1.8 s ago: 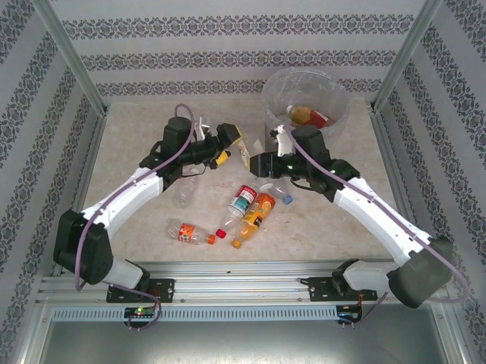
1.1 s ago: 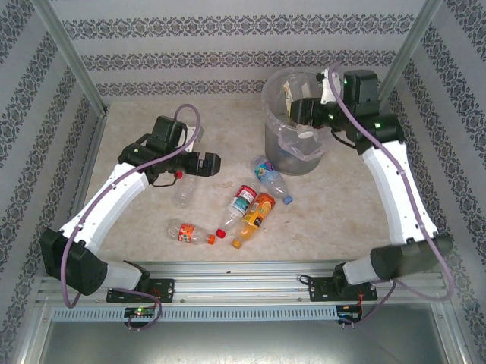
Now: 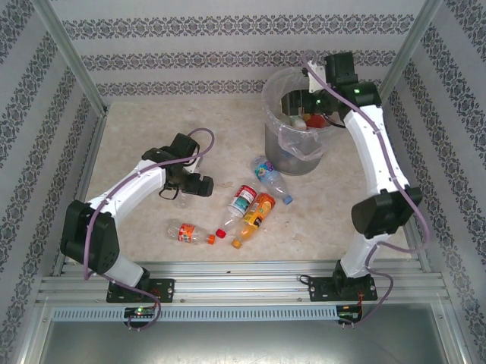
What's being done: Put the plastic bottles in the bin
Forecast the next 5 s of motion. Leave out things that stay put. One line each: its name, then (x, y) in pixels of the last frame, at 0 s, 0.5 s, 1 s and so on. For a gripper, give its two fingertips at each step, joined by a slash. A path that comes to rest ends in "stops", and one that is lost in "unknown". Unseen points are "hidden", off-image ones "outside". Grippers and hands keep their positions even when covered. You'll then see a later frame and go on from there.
unlabelled clear bottle with white cap: (186, 188) (186, 188) (187, 186) (187, 183) (207, 173) (231, 161) (251, 150) (256, 148) (284, 121) (302, 95) (303, 96)
robot's left gripper: (181, 186)/(206, 191) (177, 190)/(202, 195) (176, 194)/(196, 199) (183, 193)/(198, 195) (216, 178)/(228, 177) (235, 167)/(241, 165) (249, 166)/(252, 164) (248, 166)/(252, 163) (239, 157)/(248, 161) (213, 171)/(232, 180) (196, 184)/(218, 201)
robot's right gripper: (285, 106)/(308, 104) (280, 134)/(300, 131) (269, 161)/(287, 157) (267, 160)/(285, 159) (256, 153)/(272, 159) (244, 152)/(260, 160) (240, 147)/(253, 154) (245, 147)/(254, 151) (277, 120)/(288, 123) (300, 86)/(316, 86) (293, 97)/(309, 95)

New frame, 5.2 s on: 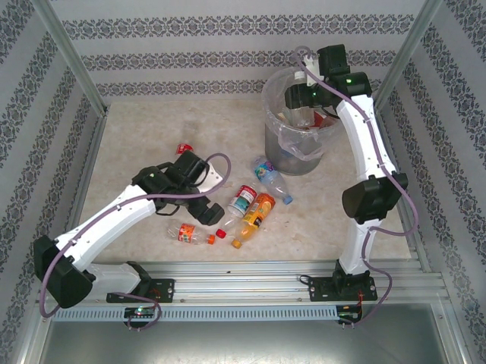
unlabelled clear bottle with white cap: (301, 102) (308, 119) stops
clear bottle with orange cap and label: (190, 234) (190, 234) (190, 234) (190, 234) (188, 234) (186, 235) (185, 234) (184, 233) (184, 233) (185, 228) (191, 212)
robot's left gripper: (199, 193)/(218, 214) (205, 211)/(219, 235) (198, 219)/(211, 243) (195, 221)/(205, 243) (195, 226)/(203, 244) (196, 228)/(202, 241) (194, 223)/(199, 234) (194, 217)/(202, 229) (191, 220)/(201, 233) (190, 221)/(196, 230) (198, 198)/(205, 204)
robot's right gripper: (290, 100)/(312, 97) (292, 108)/(317, 106) (293, 122)/(317, 120) (292, 123)/(315, 121) (293, 122)/(316, 120) (294, 123)/(317, 121) stops

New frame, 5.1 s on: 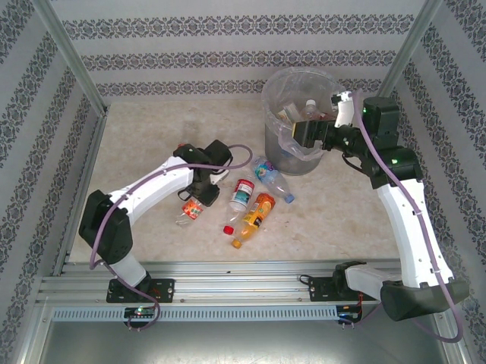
clear bottle with orange cap and label: (194, 209) (219, 177) (238, 162) (242, 159) (244, 158) (260, 145) (298, 101) (295, 97) (287, 110) stops
robot's left gripper: (199, 194)/(207, 200) (215, 160)/(223, 161) (228, 149)/(234, 146) (233, 148)/(237, 144) (233, 148)/(238, 143) (225, 140)/(240, 132) (200, 142)/(223, 140) (191, 156)/(215, 156) (194, 164)/(219, 165) (213, 187)/(236, 191) (221, 204)/(244, 209)
robot's right gripper: (294, 127)/(316, 125) (282, 143)/(299, 142) (248, 164)/(263, 159) (237, 167)/(253, 162) (238, 166)/(246, 164) (252, 155)/(261, 152) (294, 105)/(305, 104) (288, 100)/(300, 101) (281, 104)/(301, 106) (290, 121)/(310, 122) (281, 158)/(300, 158)

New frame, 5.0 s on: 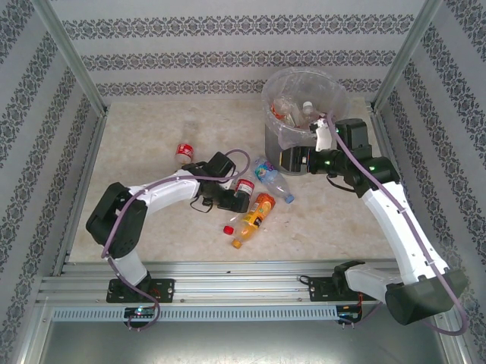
clear bottle with orange cap and label: (283, 111) (283, 111) (283, 111) (283, 111) (283, 111) (283, 111) (283, 111) (284, 111) (283, 110) (279, 105) (278, 101)
water bottle with red and teal label: (239, 202) (243, 191) (246, 179) (251, 170) (258, 166) (283, 133) (317, 95) (324, 83) (314, 81) (306, 86) (302, 90)
robot's left gripper: (221, 204)/(244, 209) (227, 206)/(242, 209) (234, 185)/(248, 188) (247, 178)/(259, 180) (250, 176)/(263, 179) (247, 162)/(265, 168) (223, 154)/(245, 159) (215, 154)/(237, 159) (212, 160)/(235, 164) stops
robot's right gripper: (281, 157)/(300, 158) (280, 159)/(299, 161) (270, 160)/(287, 164) (253, 155)/(270, 161) (253, 150)/(263, 154) (285, 114)/(295, 118) (323, 69)/(337, 73) (332, 65)/(345, 71) (323, 59)/(334, 67) (305, 71)/(317, 77) (302, 74)/(323, 80)

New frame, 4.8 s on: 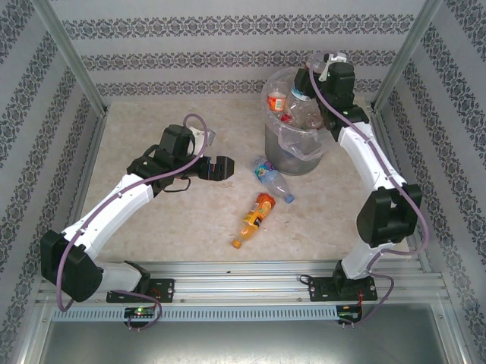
water bottle with red and teal label: (302, 89) (301, 91) (295, 94) (286, 101) (283, 105) (287, 105) (292, 105) stops
Coca-Cola bottle: hidden hidden hidden hidden (185, 148) (185, 148) (185, 148) (185, 148) (186, 150) (200, 140) (218, 145)
robot's left gripper: (210, 162)/(233, 166) (209, 163)/(232, 167) (208, 164)/(231, 168) (206, 165)/(230, 169) (188, 163)/(214, 164) (170, 164)/(196, 161) (169, 160)/(194, 157) (174, 154)/(195, 152) (178, 157)/(191, 156) (195, 146)/(207, 145) (228, 152)/(239, 154)
robot's right gripper: (303, 72)/(321, 77) (309, 75)/(325, 80) (297, 76)/(311, 78) (276, 86)/(290, 84) (272, 93)/(293, 89) (284, 89)/(310, 87) (275, 127)/(295, 124) (271, 140)/(290, 137) (273, 138)/(293, 137) (263, 129)/(281, 134) (245, 113)/(263, 120)

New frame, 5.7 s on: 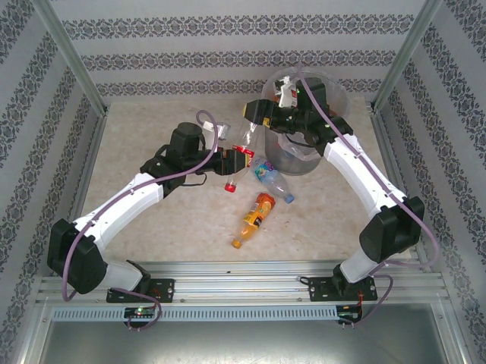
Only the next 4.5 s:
Coca-Cola bottle: (243, 151) (253, 140) (301, 100) (336, 82) (341, 85) (332, 100) (322, 116) (319, 125) stops
robot's left gripper: (237, 156)/(248, 159) (235, 149)/(254, 154) (235, 146)/(253, 155) (228, 149)/(248, 158) (222, 156)/(243, 164) (221, 161)/(242, 169) (221, 164)/(242, 173) (219, 172)/(240, 180) (227, 183)/(248, 194) (235, 197)/(255, 210)
robot's right gripper: (244, 112)/(257, 118) (252, 105)/(262, 110) (319, 57)/(332, 63) (353, 41)/(372, 47) (347, 42)/(368, 43) (329, 64)/(348, 62) (322, 85)/(340, 84) (323, 95)/(340, 96) (318, 99)/(341, 100) (319, 104)/(349, 106)

